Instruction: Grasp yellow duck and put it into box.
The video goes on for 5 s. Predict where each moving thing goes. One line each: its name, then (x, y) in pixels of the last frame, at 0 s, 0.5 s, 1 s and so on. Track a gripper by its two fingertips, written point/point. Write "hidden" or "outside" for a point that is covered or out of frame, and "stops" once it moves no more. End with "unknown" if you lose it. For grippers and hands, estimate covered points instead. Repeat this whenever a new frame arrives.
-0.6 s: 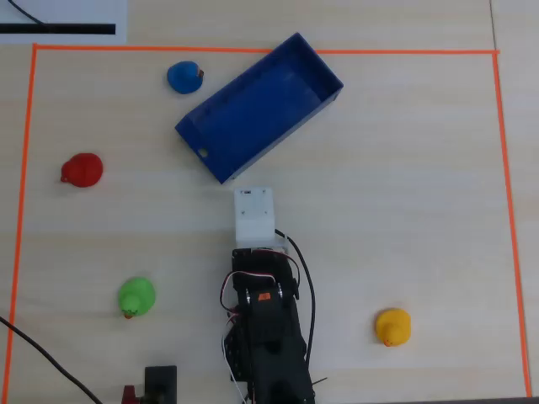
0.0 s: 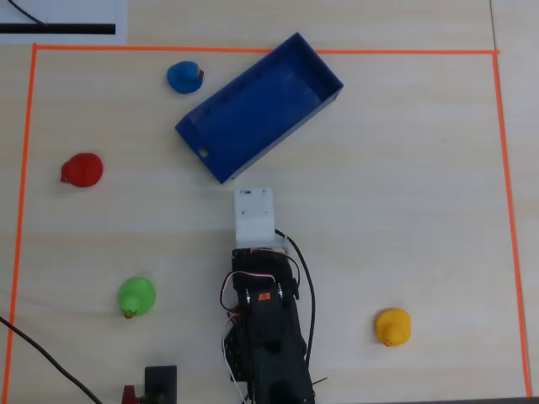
gripper: (256, 251)/(254, 251) (256, 251)/(254, 251) (259, 251)/(257, 251) (259, 251)/(257, 251) (257, 247)/(257, 247) (272, 194)/(272, 194) (431, 172)/(419, 161) (438, 345)/(423, 286) (397, 375)/(397, 311) (392, 365)/(392, 307) (372, 356)/(371, 302)

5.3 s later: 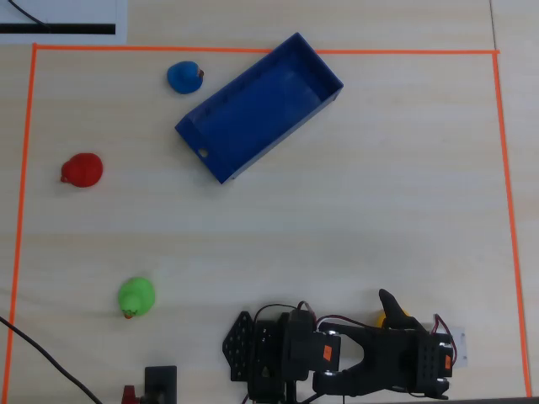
yellow duck: (393, 327) hidden hidden hidden (311, 137) hidden hidden hidden hidden (246, 102) (246, 102)
blue box: (259, 108) (259, 108) (259, 108) (259, 108) (259, 108) (256, 97) (253, 81) (252, 75) stops
gripper: (379, 352)/(377, 298) (384, 350)/(380, 296) (386, 345)/(385, 328) (425, 323)/(426, 315) (378, 143)/(374, 135) (269, 149)/(262, 146) (254, 114)/(248, 111) (260, 110)/(253, 107) (247, 106)/(241, 103) (261, 80)/(230, 68) (310, 156)/(310, 156)

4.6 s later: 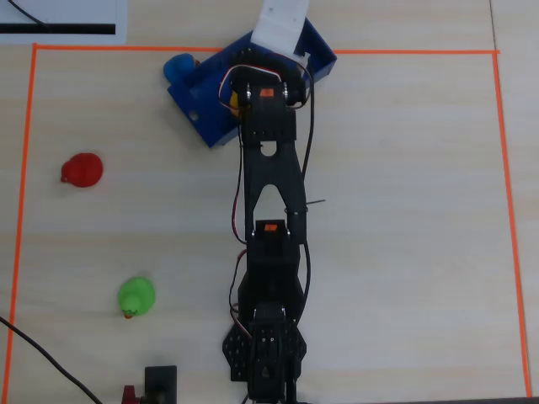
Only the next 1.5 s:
gripper: (267, 66)/(245, 56) (297, 197)/(297, 197) (265, 246)/(265, 246) (262, 251)/(260, 251)

